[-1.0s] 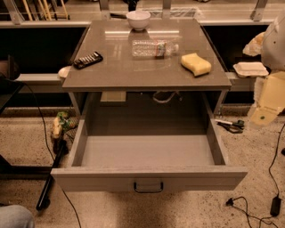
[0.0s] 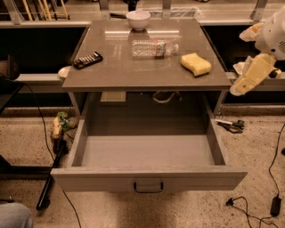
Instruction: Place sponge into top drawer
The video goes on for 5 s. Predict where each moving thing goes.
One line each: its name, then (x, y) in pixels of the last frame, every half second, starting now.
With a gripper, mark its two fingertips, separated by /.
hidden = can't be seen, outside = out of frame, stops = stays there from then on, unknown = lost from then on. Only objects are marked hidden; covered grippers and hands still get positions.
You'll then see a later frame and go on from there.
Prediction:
yellow sponge: (196, 64) (196, 64) (196, 64) (196, 64) (196, 64) (195, 64) (193, 65) (194, 64) (204, 58) (206, 62) (202, 69)
robot gripper with yellow fingers: (233, 92)/(241, 36) (219, 84)/(231, 41) (213, 81)/(228, 41) (200, 79)/(219, 45) (191, 79)/(211, 51) (188, 79)/(203, 57) (188, 78)/(198, 61) (192, 76)/(199, 61) (204, 72)/(210, 56) (207, 76)/(212, 60) (204, 84)/(208, 66)

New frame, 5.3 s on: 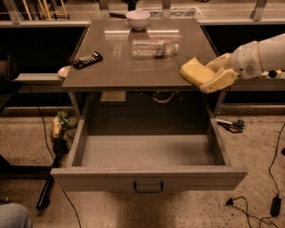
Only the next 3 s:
yellow sponge: (199, 74) (187, 95) (185, 103) (176, 121) (173, 129) (174, 133) (174, 136)
robot gripper with yellow fingers: (202, 89)/(205, 70) (191, 110)/(192, 91) (189, 118)/(190, 98) (180, 133)/(181, 116) (176, 141)/(178, 125) (176, 144)/(178, 129) (175, 147)/(178, 132)

